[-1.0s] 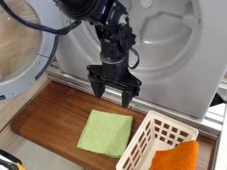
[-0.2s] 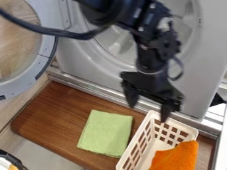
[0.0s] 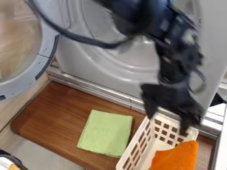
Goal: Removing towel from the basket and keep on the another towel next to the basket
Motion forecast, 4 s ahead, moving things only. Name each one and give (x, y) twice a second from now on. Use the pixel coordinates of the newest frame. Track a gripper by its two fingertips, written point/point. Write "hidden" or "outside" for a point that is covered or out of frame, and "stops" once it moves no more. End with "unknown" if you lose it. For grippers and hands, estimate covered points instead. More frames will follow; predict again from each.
orange towel: (176, 159) (176, 159) (178, 159) (182, 159) (142, 140) (91, 116) (79, 121) (85, 126) (93, 126)
white plastic basket: (157, 146) (157, 146) (159, 146) (163, 146) stops
black robot gripper: (150, 119)/(182, 135) (175, 144)/(204, 164) (186, 152)/(204, 166) (193, 149)/(203, 156) (152, 123)/(158, 128) (98, 91)/(103, 94) (80, 93)/(84, 95) (84, 98)/(89, 100) (86, 102)/(101, 106)

